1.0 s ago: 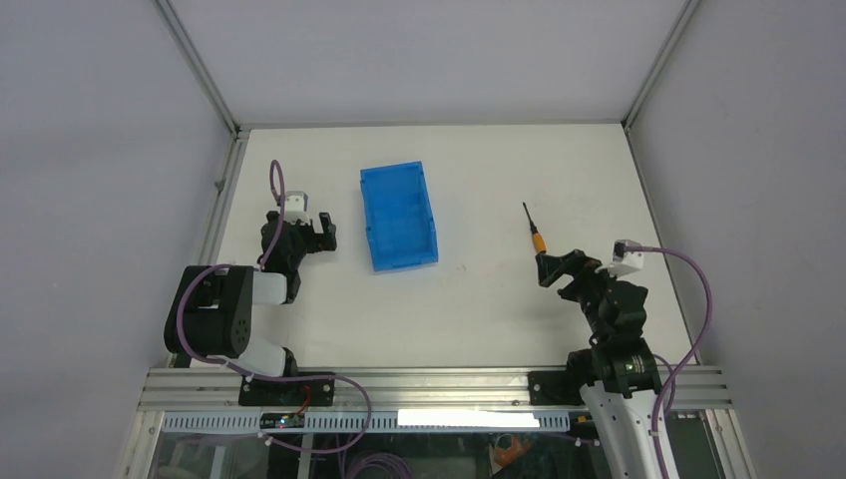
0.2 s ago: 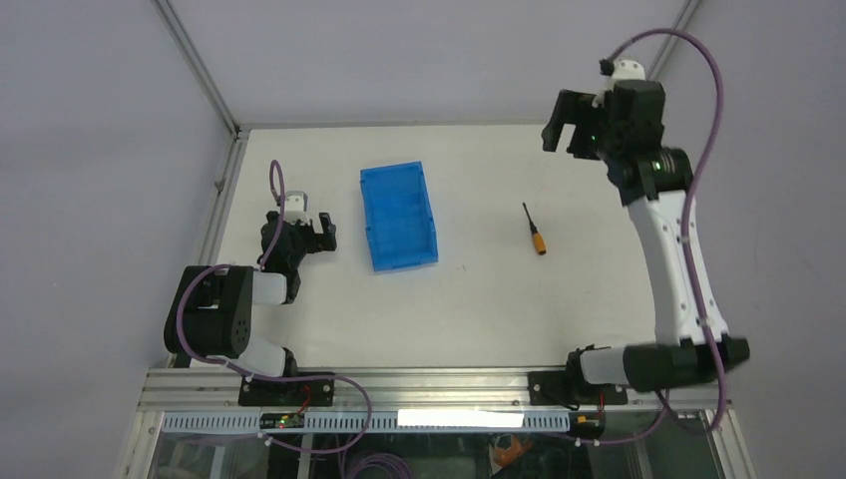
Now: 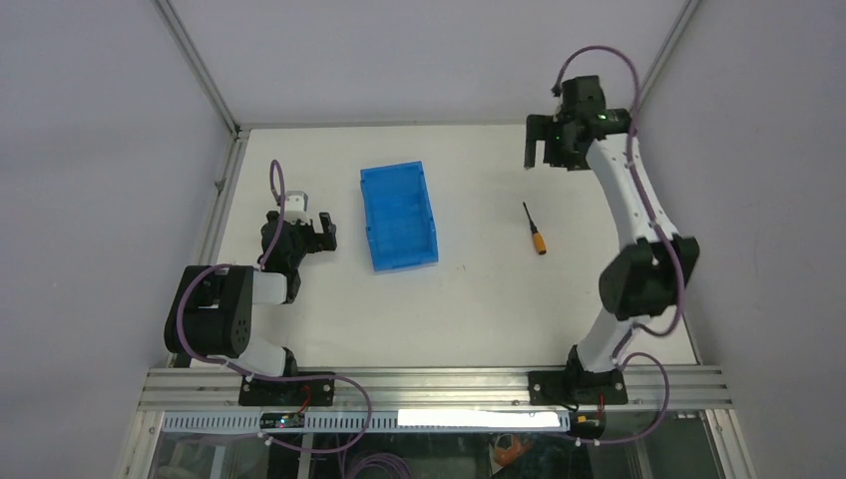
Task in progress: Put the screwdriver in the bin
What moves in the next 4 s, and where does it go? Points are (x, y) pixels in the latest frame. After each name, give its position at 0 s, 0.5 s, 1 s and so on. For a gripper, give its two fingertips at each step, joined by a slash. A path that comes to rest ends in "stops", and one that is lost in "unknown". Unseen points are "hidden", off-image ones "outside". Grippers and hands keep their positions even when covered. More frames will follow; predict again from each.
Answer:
orange-handled screwdriver: (534, 230) (535, 227) (541, 197) (536, 176) (403, 198) (398, 224) stops
robot's right gripper: (529, 164)/(569, 166) (528, 239)/(551, 238) (544, 221)/(547, 220) (533, 185)/(538, 186) (403, 203)/(408, 203) (397, 232)/(403, 230) (395, 220)/(407, 217) (439, 191)/(477, 184) (507, 234)/(543, 239)

